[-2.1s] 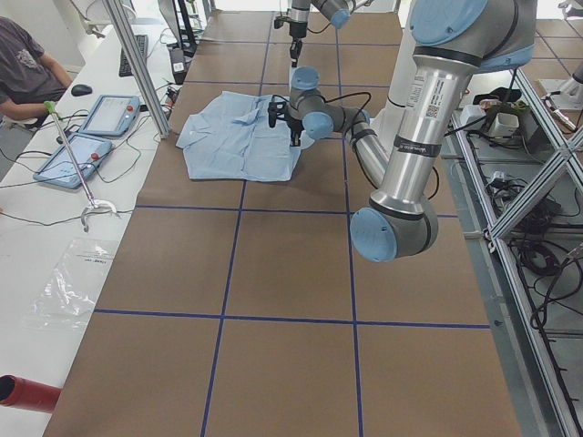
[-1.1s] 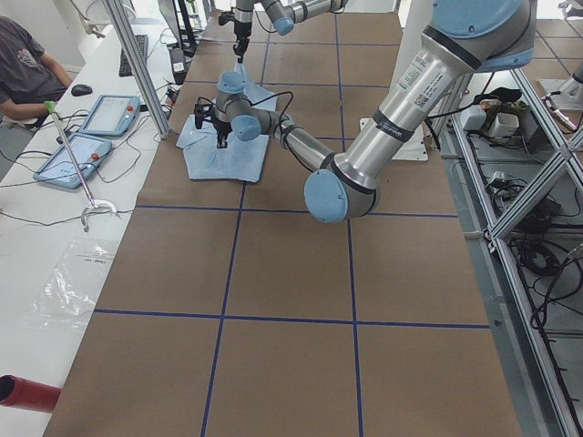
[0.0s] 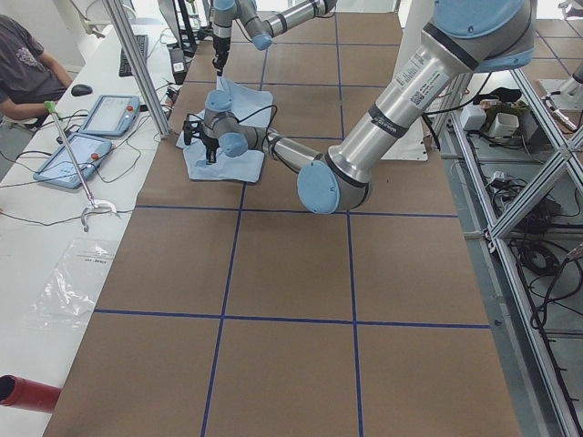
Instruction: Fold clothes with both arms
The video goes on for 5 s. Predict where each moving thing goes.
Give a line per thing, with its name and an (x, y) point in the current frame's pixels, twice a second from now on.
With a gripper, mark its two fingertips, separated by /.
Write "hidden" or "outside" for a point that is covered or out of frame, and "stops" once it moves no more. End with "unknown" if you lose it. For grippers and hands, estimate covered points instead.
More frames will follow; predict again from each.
light blue shirt: (228, 136) (227, 137) (227, 137) (227, 137) (227, 137) (230, 136) (259, 125) (289, 114) (301, 110) stops
robot's left gripper: (209, 163)/(209, 161) (210, 169)/(209, 151) (210, 168)/(210, 148) (210, 167)/(210, 147) (211, 170)/(211, 151) (211, 171)/(211, 152) (212, 170)/(212, 150) (214, 167)/(214, 147) (236, 156)/(235, 137) (273, 152)/(269, 135) (282, 155)/(278, 140)
robot's right gripper: (220, 76)/(220, 76) (222, 81)/(226, 76) (251, 90)/(255, 83) (266, 100)/(269, 92) (268, 100)/(269, 97) (272, 94)/(272, 94) (324, 81)/(324, 81) (363, 91)/(363, 90) (335, 86)/(335, 82) (310, 76)/(313, 73) (306, 76)/(310, 72)

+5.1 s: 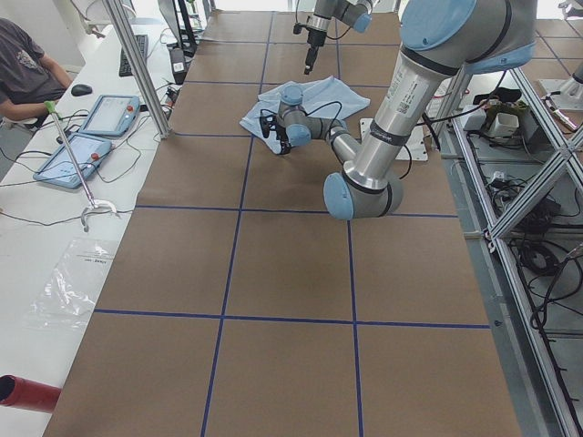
light blue shirt: (301, 110) (293, 116) (286, 122) (279, 127) (274, 129) (269, 131) stops
robot's left gripper: (282, 154)/(278, 140) (282, 148)/(281, 145) (268, 148)/(268, 148) (228, 154)/(228, 154) (209, 146)/(209, 146) (204, 152)/(204, 145) (205, 164)/(207, 146) (215, 162)/(217, 142) (217, 162)/(219, 142) stops
robot's right gripper: (306, 76)/(309, 72) (305, 74)/(308, 71) (304, 74)/(308, 70) (303, 74)/(307, 70) (303, 74)/(306, 71) (300, 83)/(303, 78) (297, 97)/(299, 88) (307, 118)/(304, 106) (315, 122)/(310, 109) (314, 120)/(309, 106) (309, 112)/(304, 98)

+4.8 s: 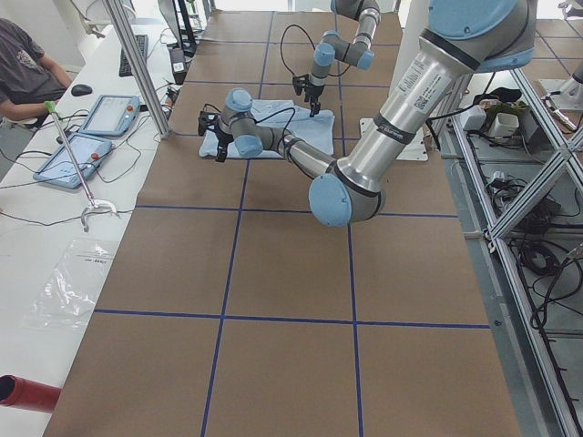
robot's left gripper: (218, 161)/(220, 141) (224, 158)/(225, 139) (233, 151)/(234, 131) (286, 150)/(283, 131) (327, 157)/(320, 140) (333, 158)/(326, 144) (333, 159)/(327, 147) (331, 154)/(329, 151) (329, 150)/(329, 149) (327, 141)/(327, 141) (326, 141)/(326, 140)
robot's right gripper: (311, 117)/(306, 103) (305, 104)/(300, 90) (300, 95)/(295, 82) (306, 91)/(302, 79) (311, 92)/(310, 81) (312, 91)/(311, 81) (312, 91)/(311, 81) (312, 91)/(311, 80) (312, 91)/(312, 80) (323, 103)/(328, 92) (321, 112)/(332, 103)

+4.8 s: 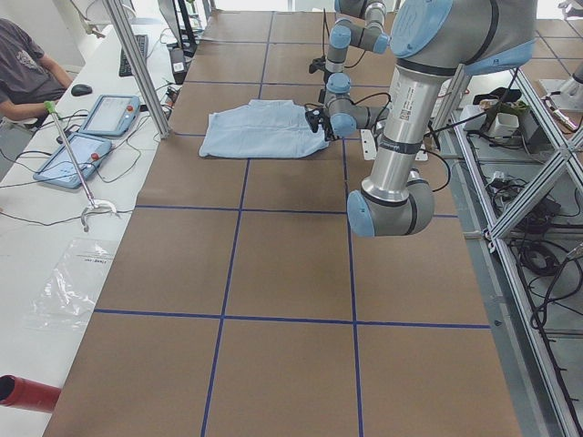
robot's right gripper: (323, 109)/(332, 100) (321, 115)/(333, 107) (325, 122)/(337, 113) (328, 124)/(339, 115) (328, 124)/(338, 116) (328, 126)/(336, 119) (328, 126)/(336, 120) (326, 125)/(334, 119) (327, 122)/(329, 121) (326, 121)/(326, 121) (324, 117)/(324, 117)

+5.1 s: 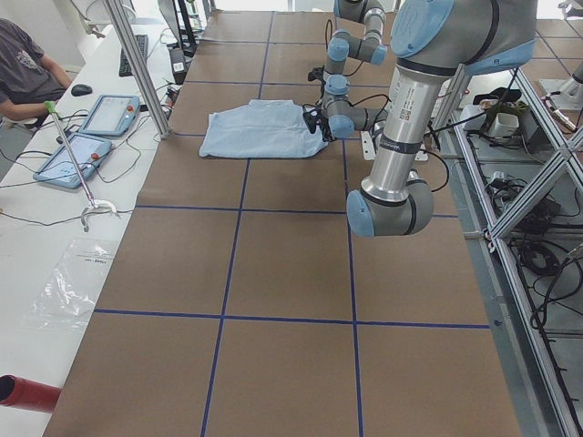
light blue shirt: (266, 130) (264, 129) (263, 127) (277, 127) (290, 127) (297, 127) (290, 127) (286, 128) (282, 128) stops
robot's left gripper: (324, 141)/(324, 141) (321, 130)/(321, 130) (325, 121)/(325, 121) (344, 110)/(344, 110) (358, 108)/(358, 108) (331, 108)/(331, 108) (295, 115)/(294, 115) (271, 127)/(271, 127) (260, 131)/(260, 131) (259, 134)/(258, 133) (252, 139)/(245, 126)
robot's right gripper: (323, 116)/(324, 116) (318, 109)/(318, 109) (322, 102)/(322, 101) (346, 92)/(346, 92) (353, 86)/(353, 86) (327, 86)/(327, 85) (297, 90)/(297, 90) (272, 104)/(272, 104) (259, 110)/(259, 110) (256, 113)/(258, 110) (248, 109)/(255, 102)

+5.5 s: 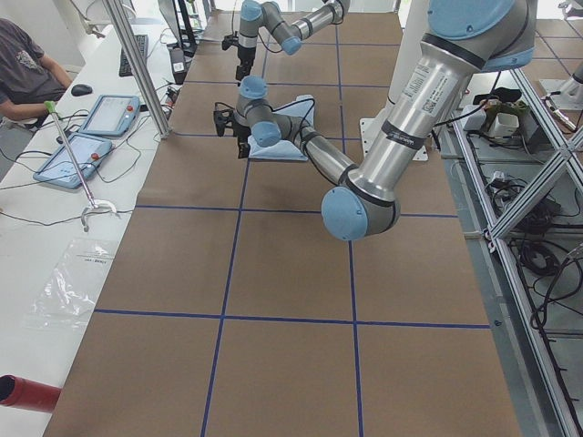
robot's left gripper: (240, 158)/(236, 138) (225, 204)/(231, 182) (227, 270)/(240, 244) (239, 299)/(249, 271) (254, 304)/(261, 274) (256, 320)/(264, 289) (256, 321)/(264, 290) (255, 319)/(264, 288) (260, 310)/(264, 278) stops
robot's right gripper: (241, 87)/(247, 78) (247, 51)/(247, 40) (269, 29)/(266, 19) (280, 23)/(277, 15) (284, 14)/(285, 8) (288, 8)/(289, 2) (291, 8)/(293, 1) stops

